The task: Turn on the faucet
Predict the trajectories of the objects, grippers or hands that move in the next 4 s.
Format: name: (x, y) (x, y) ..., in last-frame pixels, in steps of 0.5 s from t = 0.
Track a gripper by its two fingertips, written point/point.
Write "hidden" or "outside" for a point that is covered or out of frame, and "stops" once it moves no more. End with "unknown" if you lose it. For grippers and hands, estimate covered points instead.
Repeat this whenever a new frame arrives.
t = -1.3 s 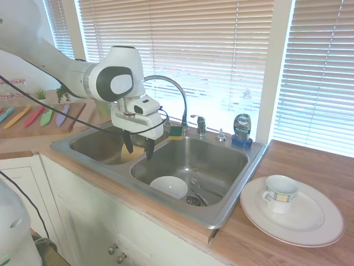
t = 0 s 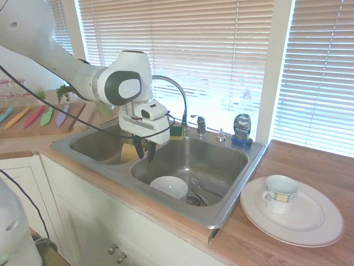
gripper: (152, 162)/(142, 157) (155, 157)/(151, 155) (176, 140)/(176, 140) (188, 128)/(188, 128) (193, 125)/(193, 125) (199, 113)/(199, 113) (197, 109)/(197, 109) (190, 123)/(190, 123) (174, 141)/(174, 141)

